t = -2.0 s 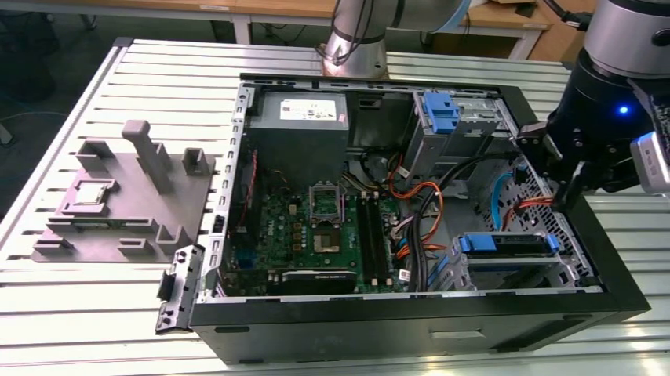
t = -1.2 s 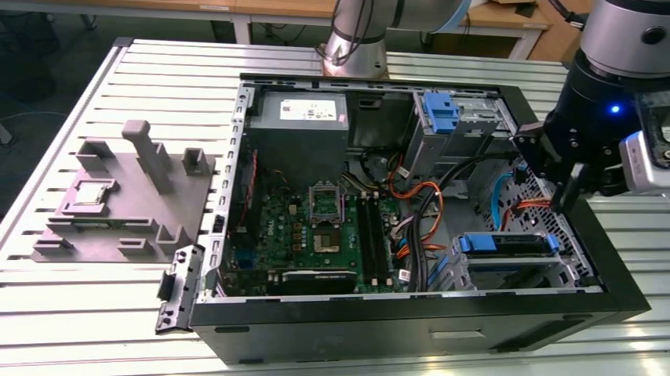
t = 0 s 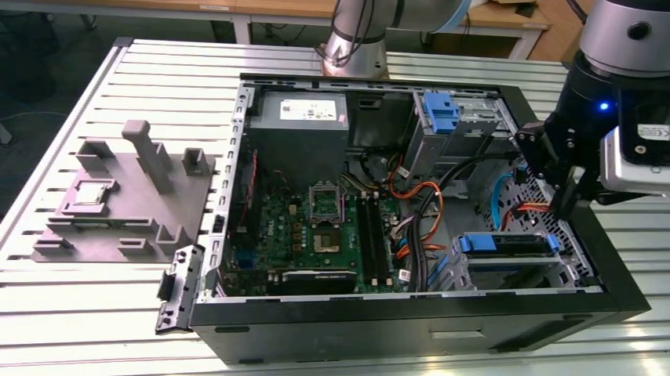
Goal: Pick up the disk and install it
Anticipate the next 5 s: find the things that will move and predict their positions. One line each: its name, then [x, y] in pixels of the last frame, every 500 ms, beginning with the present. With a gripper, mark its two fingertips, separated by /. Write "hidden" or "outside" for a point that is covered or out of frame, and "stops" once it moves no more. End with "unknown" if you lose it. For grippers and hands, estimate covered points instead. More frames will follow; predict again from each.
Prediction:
gripper: [566, 213]/[559, 211] [565, 217]/[558, 213] [563, 220]/[557, 216] [562, 222]/[556, 218] [562, 222]/[556, 218] [561, 223]/[555, 219] [558, 226]/[553, 221] [556, 227]/[551, 223] [553, 227]/[548, 223] [551, 228]/[547, 224] [548, 230]/[544, 226]

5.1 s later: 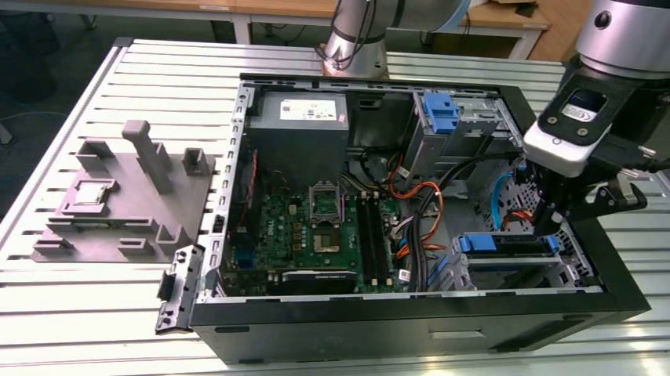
gripper: [547, 231]/[543, 226] [544, 232]/[541, 228] [542, 233]/[538, 229] [538, 235]/[535, 231] [536, 236]/[533, 231] stops

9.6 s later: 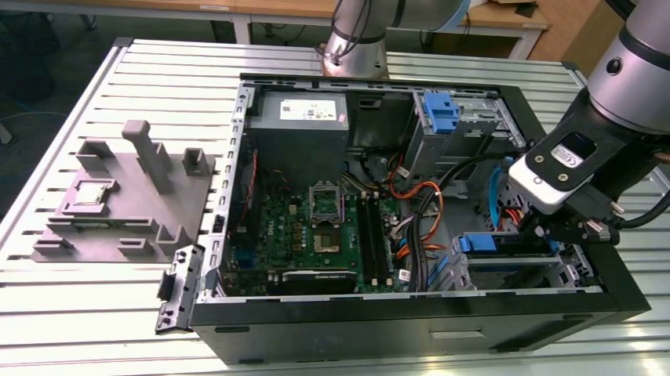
gripper: [531, 239]/[528, 233] [530, 239]/[528, 234] [530, 239]/[528, 234] [533, 240]/[528, 229] [536, 236]/[531, 224] [534, 230]/[533, 228] stops

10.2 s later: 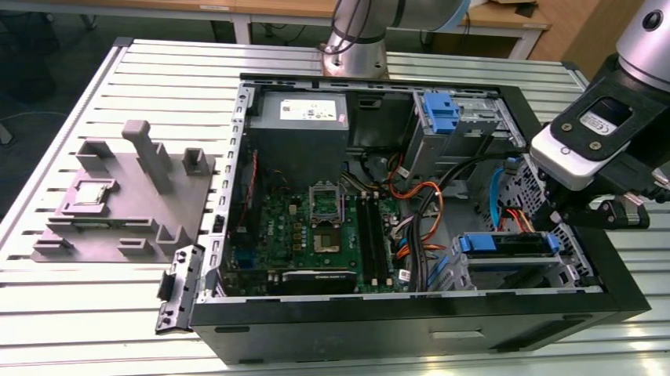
gripper: [544, 226]/[544, 226] [545, 227]/[545, 227] [545, 227]/[545, 227] [545, 227]/[545, 227] [543, 227]/[543, 227] [532, 227]/[531, 227] [531, 224]/[530, 224] [532, 220]/[532, 220] [534, 215]/[533, 215] [534, 213]/[534, 213] [536, 210]/[536, 210]

